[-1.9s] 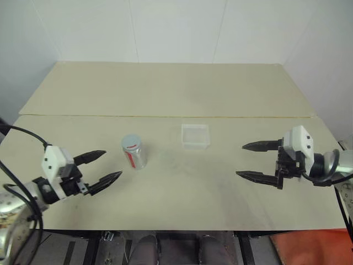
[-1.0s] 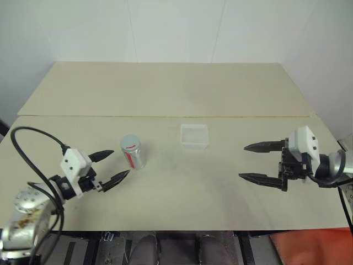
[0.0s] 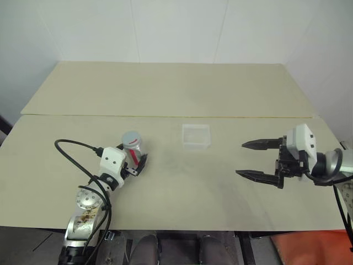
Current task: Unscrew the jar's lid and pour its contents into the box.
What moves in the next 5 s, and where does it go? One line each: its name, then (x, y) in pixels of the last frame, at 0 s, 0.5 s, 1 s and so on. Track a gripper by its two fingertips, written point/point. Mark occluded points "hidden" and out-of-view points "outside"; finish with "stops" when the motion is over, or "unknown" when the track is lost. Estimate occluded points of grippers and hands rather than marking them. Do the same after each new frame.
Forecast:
silver can-shaped jar with red stripe: (135, 151) (137, 151) (139, 151) (137, 139) (146, 132) (156, 131) (158, 131) (158, 130) (161, 135) (165, 145) (163, 145)
round grey lid with red mark: (131, 139) (134, 139) (136, 139) (133, 125) (142, 115) (154, 115) (156, 114) (157, 114) (160, 118) (165, 129) (162, 129)
left gripper: (126, 143)/(147, 153) (129, 142)/(151, 152) (133, 142)/(153, 150) (135, 134)/(151, 143) (147, 127)/(159, 140) (158, 125)/(167, 141) (160, 125)/(169, 141) (161, 125)/(170, 141) (164, 129)/(172, 146) (167, 140)/(174, 160) (165, 140)/(173, 161)
right gripper: (241, 146)/(235, 171) (240, 146)/(235, 172) (240, 146)/(234, 172) (227, 134)/(221, 162) (194, 107)/(182, 132) (168, 97)/(153, 117) (158, 100)/(143, 118) (155, 106)/(144, 120) (157, 109)/(149, 126) (156, 119)/(157, 141) (154, 118)/(155, 143)

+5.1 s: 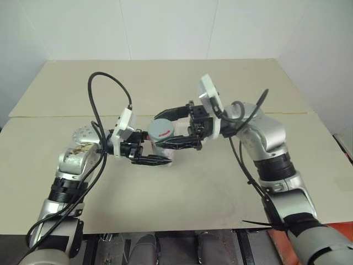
silver can-shaped jar with red stripe: (162, 145) (155, 131) (161, 123) (162, 121) (162, 125) (163, 135) (166, 149) (162, 145) (156, 134) (157, 118) (159, 118)
round grey lid with red mark: (161, 129) (152, 116) (159, 109) (161, 108) (161, 111) (161, 119) (166, 131) (161, 127) (153, 117) (156, 103) (158, 104)
left gripper: (165, 140)/(173, 161) (156, 126)/(168, 141) (161, 119)/(174, 132) (162, 118)/(175, 131) (163, 121)/(175, 136) (166, 130)/(175, 147) (167, 144)/(174, 165) (164, 139)/(171, 160) (157, 128)/(168, 146) (156, 115)/(170, 128) (157, 114)/(172, 127)
right gripper: (154, 118)/(155, 144) (174, 101)/(163, 124) (165, 94)/(148, 113) (162, 98)/(146, 114) (158, 103)/(147, 118) (156, 110)/(149, 128) (156, 121)/(157, 144) (158, 119)/(157, 143) (163, 111)/(154, 136) (170, 93)/(154, 114) (165, 93)/(148, 112)

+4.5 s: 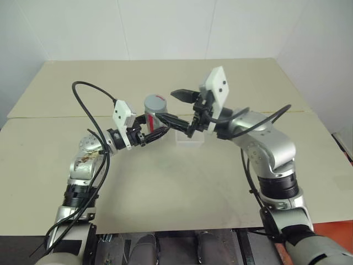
silver can-shaped jar with red stripe: (157, 118) (159, 118) (161, 118) (161, 118) (161, 119) (164, 139) (163, 144) (155, 144) (147, 125) (150, 116) (157, 99)
round grey lid with red mark: (156, 103) (158, 104) (160, 104) (160, 104) (160, 105) (167, 121) (172, 128) (189, 105) (236, 110) (242, 132) (246, 137)
left gripper: (156, 115)/(170, 128) (157, 114)/(172, 127) (159, 114)/(174, 126) (159, 114)/(174, 126) (159, 114)/(174, 127) (166, 134)/(176, 152) (165, 140)/(174, 161) (158, 141)/(166, 160) (148, 121)/(161, 137) (151, 112)/(165, 128) (156, 95)/(169, 110)
right gripper: (170, 93)/(154, 114) (165, 93)/(148, 112) (160, 93)/(141, 110) (162, 91)/(142, 107) (157, 95)/(143, 107) (154, 109)/(150, 129) (157, 116)/(158, 139) (178, 94)/(174, 112) (238, 102)/(223, 109) (245, 122)/(231, 129) (241, 115)/(222, 124)

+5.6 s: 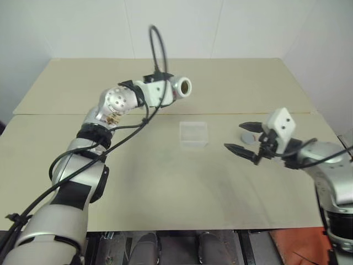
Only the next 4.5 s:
silver can-shaped jar with red stripe: (175, 89) (195, 83) (196, 100) (181, 94) (162, 111) (156, 138) stops
left gripper: (175, 78)/(180, 95) (197, 82)/(206, 71) (202, 90)/(209, 92) (184, 91)/(191, 87) (161, 106)/(174, 120) (154, 132)/(169, 143) (151, 141)/(164, 154) (142, 147)/(153, 164) (120, 140)/(123, 167) (115, 137)/(116, 165)
right gripper: (239, 125)/(224, 145) (244, 124)/(234, 149) (242, 118)/(231, 145) (243, 116)/(231, 141) (241, 116)/(229, 140) (237, 122)/(226, 145) (236, 123)/(225, 146) (236, 125)/(226, 148) (239, 132)/(231, 156) (243, 135)/(237, 160)

